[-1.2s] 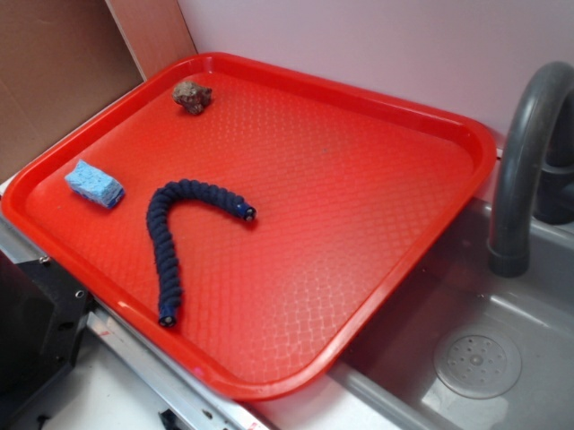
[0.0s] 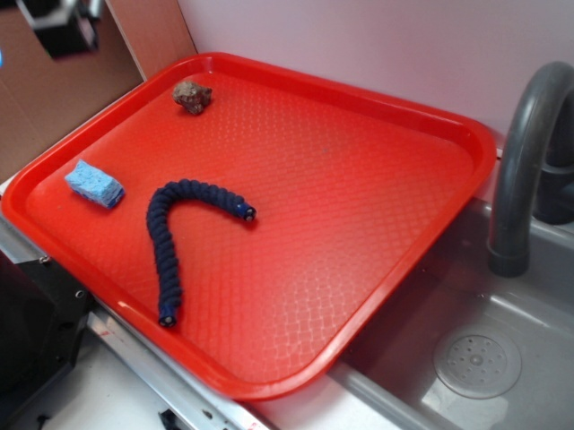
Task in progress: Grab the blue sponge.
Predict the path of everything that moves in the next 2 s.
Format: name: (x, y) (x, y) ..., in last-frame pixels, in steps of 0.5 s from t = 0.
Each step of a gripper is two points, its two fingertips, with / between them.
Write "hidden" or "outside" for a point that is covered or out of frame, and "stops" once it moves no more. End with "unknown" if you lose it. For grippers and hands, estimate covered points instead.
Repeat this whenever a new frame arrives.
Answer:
blue sponge: (94, 185) (94, 185) (97, 183) (105, 180) (112, 177)
robot's right gripper: (7, 64)/(86, 54) (46, 152)/(120, 142) (65, 172)/(133, 157) (79, 188)/(141, 171) (103, 189)/(156, 178)

